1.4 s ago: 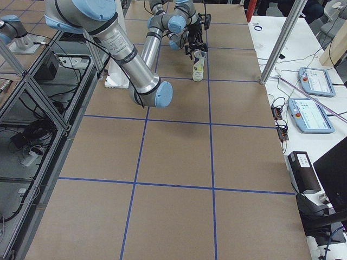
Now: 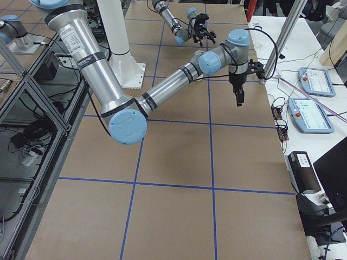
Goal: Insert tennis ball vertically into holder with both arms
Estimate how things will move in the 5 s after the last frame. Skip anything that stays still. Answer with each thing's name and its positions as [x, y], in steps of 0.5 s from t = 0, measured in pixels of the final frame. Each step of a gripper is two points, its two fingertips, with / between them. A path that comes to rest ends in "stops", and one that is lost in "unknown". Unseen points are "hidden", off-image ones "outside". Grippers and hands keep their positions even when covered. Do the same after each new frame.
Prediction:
robot's left gripper: [214, 45]/[202, 47] [223, 34]/[213, 39] [231, 20]/[221, 24] [236, 8]/[227, 14] [235, 1]/[227, 8] outside/[220, 4] outside outside/[198, 1] outside/[196, 4] outside/[195, 3] outside/[193, 2]
robot's right gripper: [235, 92]/[239, 105] [232, 133]/[239, 149] [218, 164]/[224, 183] [216, 168]/[221, 188] [216, 168]/[221, 188] [216, 168]/[221, 188] [215, 169]/[219, 189] [212, 171]/[216, 191] [211, 171]/[215, 191] [212, 169]/[216, 188] [214, 165]/[218, 184]

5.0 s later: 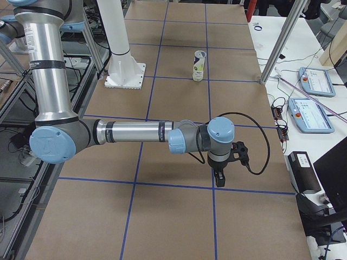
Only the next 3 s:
robot's right gripper: [214, 165]/[218, 184] [212, 166]/[216, 185] [210, 170]/[213, 190] [205, 173]/[208, 193] [196, 178]/[198, 197] [196, 176]/[198, 195] [197, 174]/[199, 193]

